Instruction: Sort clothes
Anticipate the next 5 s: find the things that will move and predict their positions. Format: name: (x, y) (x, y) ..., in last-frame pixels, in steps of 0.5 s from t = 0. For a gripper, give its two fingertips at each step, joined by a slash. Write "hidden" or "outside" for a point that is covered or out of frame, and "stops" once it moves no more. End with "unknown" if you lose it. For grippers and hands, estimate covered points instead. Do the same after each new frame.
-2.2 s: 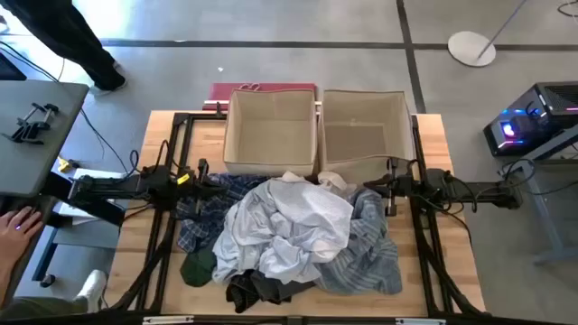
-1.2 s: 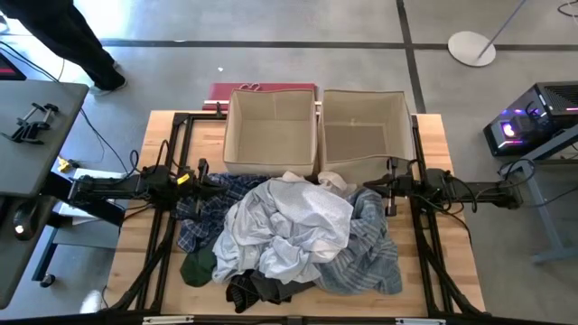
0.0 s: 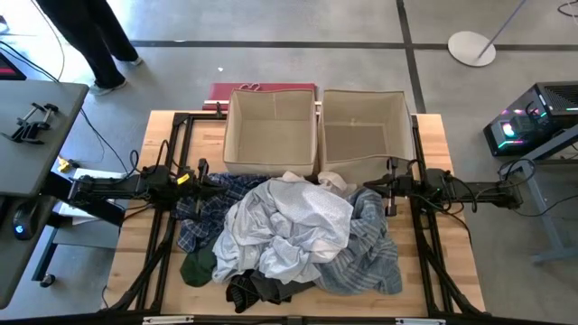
pale blue dotted shirt: (284, 229) (284, 229) (284, 229) (284, 229) (282, 230) (277, 232) (275, 228) (343, 146) (385, 93) (353, 138) (361, 143)
robot's left gripper: (228, 188)/(228, 188) (227, 187)/(227, 187) (223, 181)/(223, 181) (222, 180)/(222, 180) (215, 190)/(215, 190) (212, 198)/(212, 198) stops
robot's right gripper: (363, 184)/(363, 184) (363, 184)/(363, 184) (387, 174)/(387, 174) (342, 190)/(342, 190) (297, 214)/(295, 202) (287, 226)/(287, 220) (287, 196)/(287, 195) (411, 51)/(411, 50) (387, 52)/(387, 52) (364, 120)/(364, 119) (372, 128)/(380, 121)

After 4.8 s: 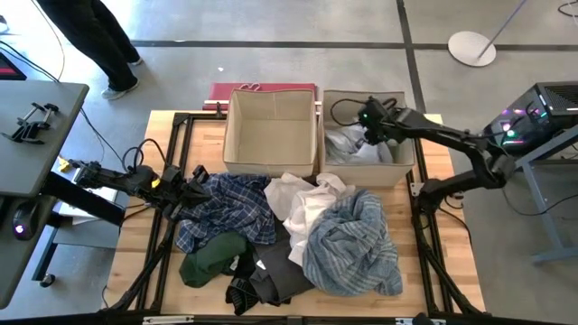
blue striped shirt: (353, 246) (353, 246) (353, 246) (353, 248) (354, 249) (343, 242) (363, 179) (385, 98) (368, 101) (365, 128) (365, 134)
robot's right gripper: (370, 135)/(373, 133) (367, 115)/(377, 107) (337, 221)/(335, 208) (342, 237)/(341, 218) (347, 246)/(347, 242) (336, 232)/(336, 231) (374, 139)/(376, 136) outside (382, 64)/(384, 63) (349, 126)/(349, 125) (353, 149)/(358, 144)

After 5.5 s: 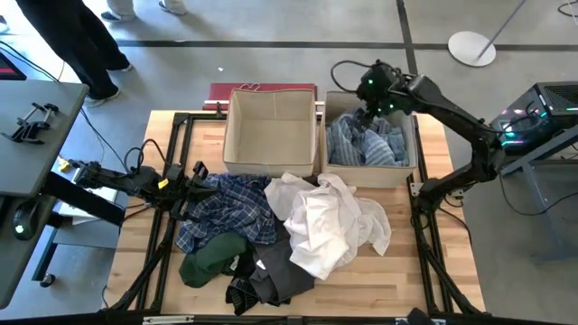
white shirt: (326, 219) (326, 219) (326, 219) (326, 219) (326, 219) (326, 219) (326, 219) (326, 219) (326, 219) (328, 221) (330, 188)
robot's right gripper: (356, 117)/(366, 108) (344, 148)/(348, 144) (343, 128)/(350, 120) (357, 137)/(363, 129) (364, 154)/(368, 151) (361, 128)/(368, 122) (351, 174)/(351, 163) (324, 233)/(318, 220) (315, 221)/(312, 203) (315, 224)/(315, 223) (333, 170)/(334, 170)

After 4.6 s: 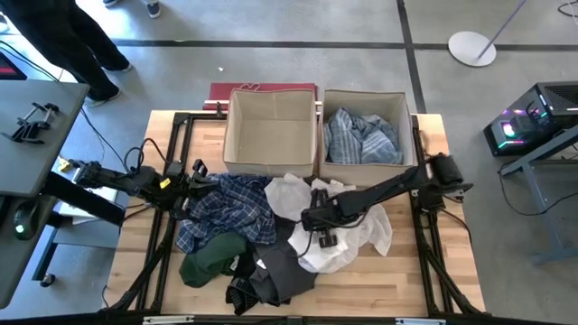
white shirt: (329, 221) (331, 180) (393, 90) (394, 107) (355, 125) (357, 130) (359, 134) (361, 137) (364, 137) (368, 136) (371, 135)
robot's right gripper: (314, 222)/(314, 220) (354, 148)/(354, 147) (462, 58)/(463, 58) (425, 76)/(426, 76) (365, 113)/(366, 113) (366, 152)/(368, 150) (376, 125)/(386, 117) (341, 144)/(344, 137) (354, 147)/(359, 144) (356, 132)/(364, 127) (364, 145)/(370, 135)

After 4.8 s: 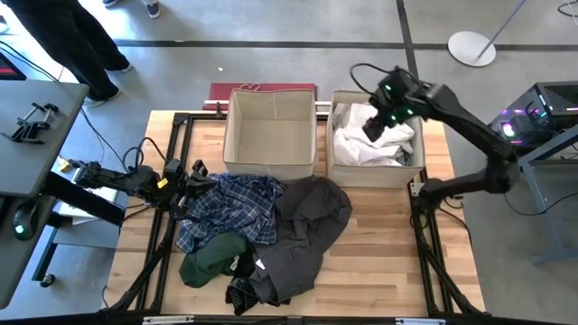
dark grey garment: (297, 237) (297, 237) (297, 237) (297, 237) (297, 237) (295, 235) (287, 221) (279, 207) (287, 210) stops
robot's left gripper: (217, 183)/(217, 183) (213, 182)/(213, 182) (241, 188)/(241, 188) (253, 193)/(253, 193) (250, 181)/(250, 181) (261, 202)/(261, 202) (261, 213)/(261, 213) (254, 225)/(254, 225) (274, 232)/(276, 245) (281, 209)/(285, 226) (282, 221)/(282, 225)
robot's right gripper: (363, 130)/(372, 123) (353, 196)/(352, 183) (324, 228)/(320, 213) (301, 227)/(297, 214) (297, 242)/(289, 229) (301, 257)/(294, 244) (288, 229)/(288, 228) (292, 188)/(292, 188) (290, 202)/(290, 202) (286, 220)/(286, 220) (286, 224)/(286, 220)

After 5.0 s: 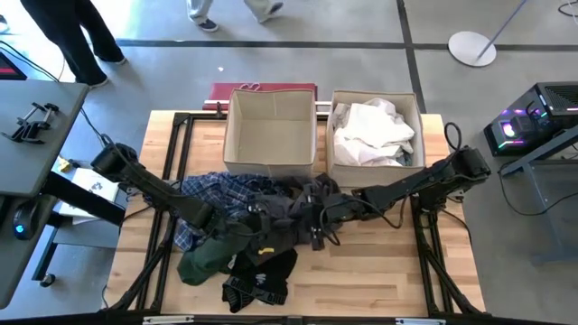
dark grey garment: (288, 215) (284, 198) (275, 121) (278, 138) (275, 143) (273, 143) stops
robot's left gripper: (282, 221)/(282, 225) (271, 182)/(271, 182) (253, 92)/(253, 92) (266, 114)/(267, 115) (267, 122)/(271, 128) (277, 106)/(285, 115) (290, 148)/(296, 153) (288, 130)/(293, 136) (273, 202)/(272, 209) (282, 289)/(280, 301) (272, 271)/(270, 286)
robot's right gripper: (286, 224)/(286, 220) (325, 231)/(323, 218) (338, 239)/(338, 226) (339, 242)/(339, 229) (338, 239)/(338, 225) (335, 233)/(336, 220) (333, 230)/(334, 217) (333, 230)/(334, 217) (332, 234)/(333, 220) (329, 237)/(329, 224) (329, 238)/(329, 224)

